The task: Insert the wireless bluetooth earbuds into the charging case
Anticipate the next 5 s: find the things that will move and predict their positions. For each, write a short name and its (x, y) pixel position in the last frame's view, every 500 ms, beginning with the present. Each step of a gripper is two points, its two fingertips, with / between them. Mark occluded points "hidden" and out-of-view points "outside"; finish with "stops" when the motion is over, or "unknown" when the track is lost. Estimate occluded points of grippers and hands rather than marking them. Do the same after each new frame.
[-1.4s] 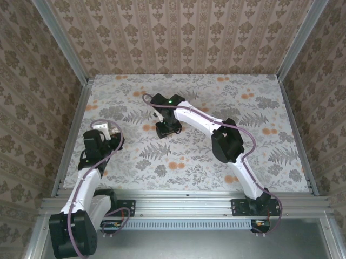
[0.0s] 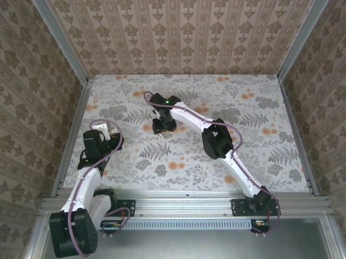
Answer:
white charging case: (114, 132) (114, 132) (114, 132) (114, 132) (114, 132) (117, 131) (138, 133) (151, 134) stops
robot's left gripper: (118, 135)/(121, 135) (118, 136)/(121, 135) (118, 136)/(120, 135) (118, 136)/(120, 135) (118, 136)/(120, 135) (121, 135)/(123, 134) (142, 137)/(144, 137) (152, 137)/(155, 139) stops
robot's right gripper: (157, 133)/(164, 132) (158, 134)/(164, 132) (157, 135)/(163, 133) (158, 135)/(162, 134) (158, 136)/(161, 135) (162, 138)/(164, 137) (168, 129)/(171, 128) (166, 125)/(168, 124) (158, 128)/(160, 126) (155, 130)/(157, 129) (154, 131)/(156, 129)

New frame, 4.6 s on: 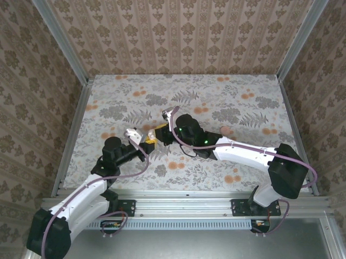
white charging case: (152, 134) (151, 134) (151, 134) (151, 134) (151, 134) (154, 135) (157, 135) (159, 135) (163, 139) stops
white earbud: hidden hidden hidden hidden hidden (156, 135) (158, 137) (161, 137) (164, 141) stops
robot's left gripper: (154, 138)/(156, 140) (153, 137)/(155, 140) (152, 138)/(154, 140) (152, 138)/(154, 140) (152, 137)/(154, 140) (155, 138)/(157, 140) (157, 138)/(159, 141) (160, 139)/(162, 141) (163, 142)/(164, 145) stops
robot's right gripper: (155, 130)/(157, 129) (154, 131)/(156, 129) (153, 131)/(155, 129) (153, 133)/(156, 131) (154, 131)/(162, 127) (170, 125)/(180, 118) (180, 124)/(190, 114) (181, 136)/(186, 120) (182, 144)/(183, 126) (176, 149)/(173, 134) (174, 152)/(169, 139)

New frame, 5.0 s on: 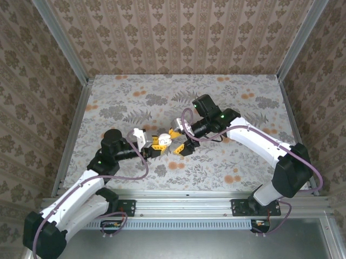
white charging case: (165, 140) (165, 142) (165, 142) (165, 142) (169, 142) (185, 138) (193, 138) (200, 139) (204, 138) (207, 136) (208, 135)
robot's left gripper: (165, 143)/(166, 146) (165, 142)/(166, 146) (165, 143)/(166, 146) (166, 143)/(167, 146) (166, 143)/(167, 148) (156, 129)/(166, 143) (143, 129)/(159, 136) (144, 125)/(160, 132) (125, 123)/(143, 125) (101, 121)/(120, 119) (103, 129)/(122, 128)
robot's right gripper: (174, 152)/(169, 139) (175, 150)/(171, 139) (175, 146)/(172, 135) (170, 146)/(168, 139) (170, 144)/(169, 142) (188, 138)/(188, 136) (202, 139)/(203, 138) (203, 139)/(204, 138) (207, 136)/(210, 133) (222, 120)/(238, 113) (229, 123)/(246, 120)

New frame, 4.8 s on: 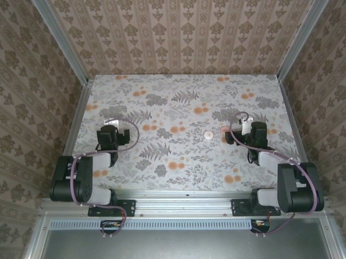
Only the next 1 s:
robot's left gripper: (105, 131)/(124, 130) (100, 126)/(119, 124) (101, 126)/(119, 124)
robot's right gripper: (228, 132)/(246, 129) (227, 123)/(244, 121) (227, 122)/(245, 120)

